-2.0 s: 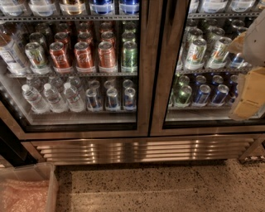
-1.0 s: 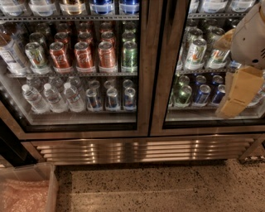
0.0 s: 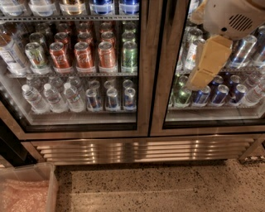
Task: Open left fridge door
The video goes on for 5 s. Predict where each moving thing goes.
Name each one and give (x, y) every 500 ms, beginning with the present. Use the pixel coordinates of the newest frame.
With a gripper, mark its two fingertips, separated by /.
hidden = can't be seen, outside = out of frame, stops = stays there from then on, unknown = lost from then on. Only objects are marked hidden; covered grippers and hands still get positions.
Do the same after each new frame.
robot gripper: (189, 87)/(191, 19) (182, 84)/(185, 18) (167, 76)/(172, 16) (159, 73)/(165, 14) (152, 70)/(158, 13) (148, 69)/(155, 11) (151, 68)/(160, 9) (158, 64)/(171, 5) (161, 63)/(175, 3) (157, 63)/(172, 3) (146, 60)/(163, 2)

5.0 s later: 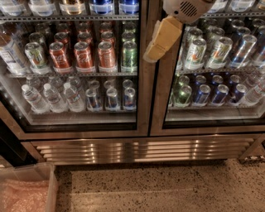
robot gripper: (146, 60)/(163, 2) (146, 60)/(162, 2) (145, 60)/(161, 3) (144, 61)/(160, 5) (143, 63)/(159, 7) (143, 62)/(158, 9) (143, 53)/(158, 12) (146, 44)/(157, 18) (147, 41)/(157, 19) (147, 38)/(157, 19) (149, 36)/(158, 17)

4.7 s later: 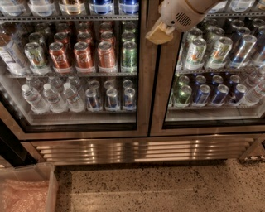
robot gripper: (148, 38)/(157, 19) (150, 35)/(159, 16) (151, 33)/(160, 14) (151, 32)/(160, 12) (152, 31)/(161, 12) (152, 31)/(161, 12) (152, 30)/(161, 12) (152, 31)/(160, 13) (152, 33)/(160, 14) (152, 33)/(160, 14) (154, 39)/(160, 19)

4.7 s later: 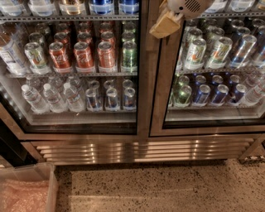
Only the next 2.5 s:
steel-framed glass fridge door: (77, 69) (77, 69) (77, 69) (77, 70) (77, 73) (76, 75)
robot gripper: (152, 33)/(160, 14) (155, 42)/(160, 22) (158, 52)/(160, 31) (168, 60)/(168, 37) (192, 56)/(192, 27) (209, 51)/(210, 15)

